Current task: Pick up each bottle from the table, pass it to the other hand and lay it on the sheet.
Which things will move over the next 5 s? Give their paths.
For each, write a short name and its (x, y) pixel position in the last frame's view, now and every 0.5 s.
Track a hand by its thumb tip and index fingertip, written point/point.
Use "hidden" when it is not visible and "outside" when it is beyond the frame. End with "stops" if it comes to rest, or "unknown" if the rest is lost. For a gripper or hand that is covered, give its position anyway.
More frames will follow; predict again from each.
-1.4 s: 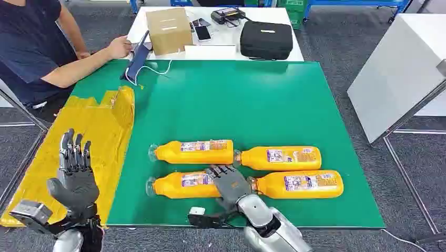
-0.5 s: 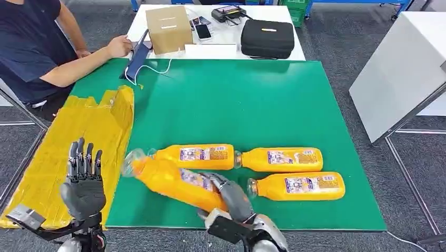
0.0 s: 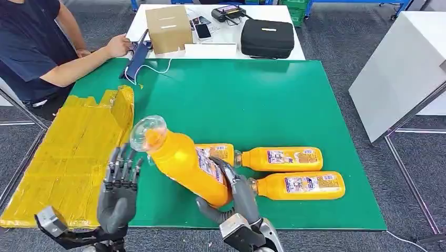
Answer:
orange detergent bottle: (187, 166) (166, 178) (146, 189) (138, 194) (138, 194) (130, 179) (106, 169) (94, 167) (103, 166) (108, 166) (109, 167)
left robot hand: (121, 200)/(116, 148) (134, 203)/(122, 150) (146, 206)/(129, 152) (152, 206)/(132, 158) (154, 206)/(132, 165) (146, 189)/(127, 156) (125, 181)/(116, 149) (113, 181)/(115, 149) (117, 180)/(128, 149) (118, 172)/(134, 142) (112, 154)/(132, 122)
right robot hand: (198, 200)/(210, 158) (183, 208)/(189, 168) (169, 216)/(168, 177) (163, 219)/(159, 181) (164, 220)/(159, 181) (183, 200)/(188, 157) (220, 169)/(222, 126) (234, 156)/(231, 116) (217, 158)/(213, 124) (206, 163)/(201, 133) (203, 170)/(198, 141)
human hand on the left: (127, 36)/(133, 45) (127, 37)/(133, 45) (127, 37)/(133, 45) (128, 38)/(133, 45) (128, 38)/(134, 45) (128, 38)/(134, 45) (128, 38)/(135, 45) (128, 38)/(135, 45) (128, 38)/(134, 45) (125, 38)/(131, 44) (116, 38)/(123, 44)

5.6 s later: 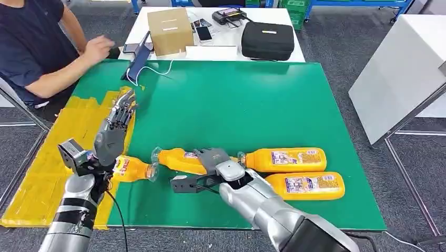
orange detergent bottle: (109, 168) (94, 163) (25, 140) (15, 107) (82, 75) (96, 69) stops
orange detergent bottle: (195, 163) (206, 130) (215, 106) (169, 135) (137, 158) (127, 166) (123, 170) (119, 171) (109, 163) (88, 172) (91, 183)
orange detergent bottle: (284, 159) (296, 158) stops
left robot hand: (106, 132)/(130, 97) (64, 143)/(92, 102) (84, 160)/(95, 116) (134, 184)/(119, 125) (133, 186)/(117, 126) (133, 186)/(116, 132) (134, 186)/(115, 139) (134, 182)/(114, 144) (131, 172)/(110, 139) (115, 179)/(105, 148) (115, 192)/(118, 162)
right robot hand: (199, 178)/(194, 151) (210, 154)/(214, 125) (212, 141)/(229, 107) (178, 167)/(183, 125) (153, 187)/(152, 144) (146, 194)/(142, 149) (144, 197)/(138, 151) (148, 199)/(143, 152) (191, 198)/(194, 148) (260, 196)/(273, 151) (293, 200)/(306, 152)
human hand on the left: (106, 39)/(114, 44) (64, 134)/(52, 168) (15, 126)/(5, 148) (23, 120)/(17, 124) (87, 95)/(97, 105) (96, 84)/(107, 95) (90, 76)/(99, 86) (86, 70)/(93, 79) (87, 70)/(94, 79) stops

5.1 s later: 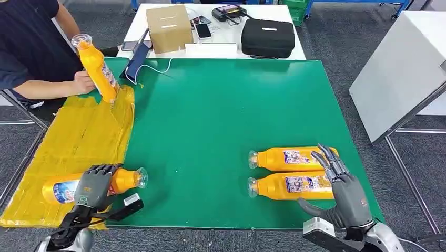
orange detergent bottle: (92, 186) (95, 185) (97, 175) (72, 169) (21, 145) (27, 96) (70, 69) (77, 70) (76, 72) (76, 75) (75, 79)
left robot hand: (115, 195)/(121, 165) (111, 198)/(118, 159) (33, 187)/(42, 137) (1, 181)/(6, 128) (1, 182)/(6, 128) (7, 176)/(18, 122) (16, 166)/(38, 113) (19, 164)/(42, 111) (24, 159)/(47, 107) (30, 151)/(54, 100) (36, 143)/(61, 93)
right robot hand: (300, 200)/(312, 152) (325, 210)/(330, 162) (330, 225)/(332, 176) (333, 234)/(333, 183) (333, 235)/(332, 184) (330, 223)/(329, 177) (324, 205)/(323, 168) (323, 205)/(320, 172) (321, 205)/(316, 174) (317, 203)/(311, 174) (314, 200)/(305, 175)
human hand on the left: (87, 73)/(95, 82) (88, 74)/(95, 83) (78, 113)/(73, 127) (61, 151)/(47, 170) (23, 141)/(11, 154) (35, 110)/(35, 117) (71, 84)/(79, 98) (66, 88)/(67, 102) (62, 104)/(60, 114) (62, 108)/(59, 117) (61, 111)/(59, 121)

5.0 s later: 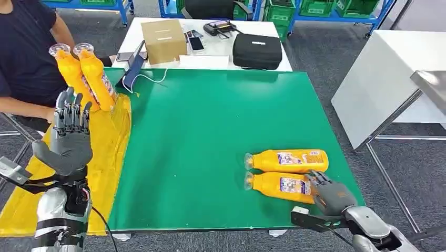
orange detergent bottle: (293, 187) (295, 186) (301, 186) (301, 189) (301, 189) (301, 189) (301, 189) (301, 189) (301, 189) (290, 183) (277, 175)
orange detergent bottle: (289, 161) (290, 157) (298, 161) stops
left robot hand: (36, 143)/(61, 93) (31, 139)/(56, 85) (13, 172)/(40, 115) (7, 180)/(33, 122) (3, 185)/(31, 126) (3, 183)/(31, 126) (3, 178)/(33, 122) (7, 174)/(36, 119) (12, 170)/(41, 116) (18, 169)/(46, 117) (24, 169)/(52, 118)
right robot hand: (314, 200)/(305, 175) (316, 208)/(306, 175) (276, 190)/(298, 150) (302, 178)/(355, 139) (313, 196)/(326, 151) (320, 207)/(317, 162) (325, 213)/(319, 174) (323, 214)/(317, 176) (319, 213)/(313, 177) (305, 208)/(304, 172) (290, 202)/(293, 166)
human hand on the left: (61, 111)/(59, 121) (59, 108)/(57, 118) (66, 101)/(61, 113) stops

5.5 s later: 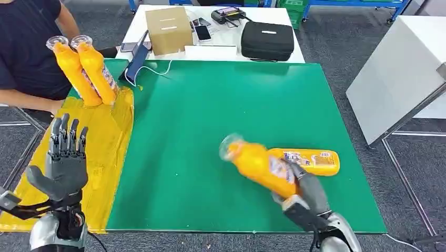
orange detergent bottle: (263, 168) (276, 145) (176, 141) (148, 164) (145, 170) (145, 175) (144, 180) (151, 179) (75, 171) (79, 175) (105, 172)
left robot hand: (31, 169)/(57, 119) (87, 186)/(85, 132) (143, 191)/(117, 137) (145, 191)/(120, 130) (146, 189)/(121, 131) (156, 192)/(130, 143) (166, 196)/(139, 156) (167, 197)/(150, 158) (98, 184)/(95, 148) (100, 187)/(100, 154) (116, 187)/(124, 156)
right robot hand: (274, 196)/(283, 160) (270, 175)/(295, 140) (196, 172)/(203, 132) (163, 190)/(164, 150) (161, 195)/(160, 155) (162, 200)/(160, 159) (162, 205)/(160, 164) (164, 207)/(162, 161) (238, 173)/(248, 126) (270, 171)/(271, 127) (302, 168)/(302, 128)

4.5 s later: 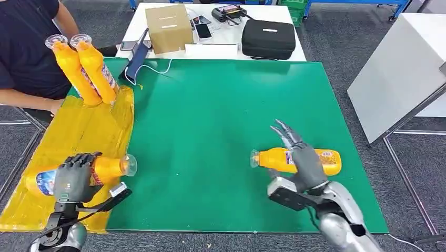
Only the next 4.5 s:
orange detergent bottle: (79, 175) (105, 172) (110, 168) (111, 168) (111, 168) (106, 167) (71, 151) (9, 101) (26, 90) (44, 79)
orange detergent bottle: (298, 161) (298, 161) (298, 161) (298, 161) (298, 161) (296, 159) (294, 157) (285, 158) (267, 153) (249, 148)
left robot hand: (100, 187)/(100, 154) (116, 187)/(124, 156) (111, 175)/(124, 143) (101, 157)/(115, 123) (91, 140)/(106, 104) (75, 132)/(91, 93) (77, 132)/(94, 90) (82, 137)/(102, 82) (78, 141)/(99, 88) (75, 145)/(95, 95)
right robot hand: (270, 171)/(271, 127) (302, 168)/(302, 128) (310, 169)/(312, 132) (311, 173)/(316, 140) (313, 177)/(320, 148) (312, 176)/(319, 150) (306, 170)/(315, 143) (297, 168)/(304, 141) (279, 170)/(288, 142) (260, 172)/(271, 142)
human hand on the left: (63, 100)/(57, 113) (63, 100)/(56, 113) (56, 102)/(53, 114) (46, 104)/(46, 115) (36, 106)/(40, 116) (69, 134)/(64, 147) (61, 136)/(55, 157) (23, 112)/(13, 119) (38, 105)/(37, 113) (54, 98)/(61, 106)

